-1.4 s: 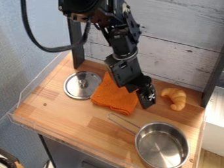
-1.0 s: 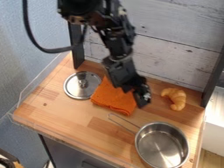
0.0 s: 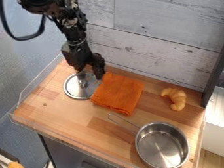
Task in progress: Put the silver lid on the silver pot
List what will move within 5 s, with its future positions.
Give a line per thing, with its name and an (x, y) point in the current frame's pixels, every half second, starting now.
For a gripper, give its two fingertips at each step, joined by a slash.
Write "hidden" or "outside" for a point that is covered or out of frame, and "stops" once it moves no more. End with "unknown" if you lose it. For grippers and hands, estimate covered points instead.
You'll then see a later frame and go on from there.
silver lid: (83, 85) (83, 85) (83, 85) (83, 85) (84, 82) (79, 86) (70, 85) (86, 78) (117, 94) (146, 119) (157, 133)
black robot gripper: (99, 79)/(80, 71) (89, 81)/(70, 75) (83, 86)/(64, 80) (88, 88)/(73, 86) (87, 81)/(81, 80) (82, 86)/(76, 84) (73, 84)/(67, 82) (90, 77)/(83, 75) (120, 94)/(113, 90) (149, 121)/(142, 116) (160, 134)/(153, 129)

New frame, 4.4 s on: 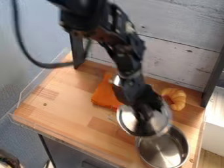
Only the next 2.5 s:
silver lid: (143, 117) (155, 130) (167, 143) stops
black robot gripper: (147, 118)/(140, 114) (158, 131)/(150, 127) (168, 144)/(161, 140) (169, 150)/(155, 140) (169, 149)/(150, 135) (167, 142)/(148, 125)

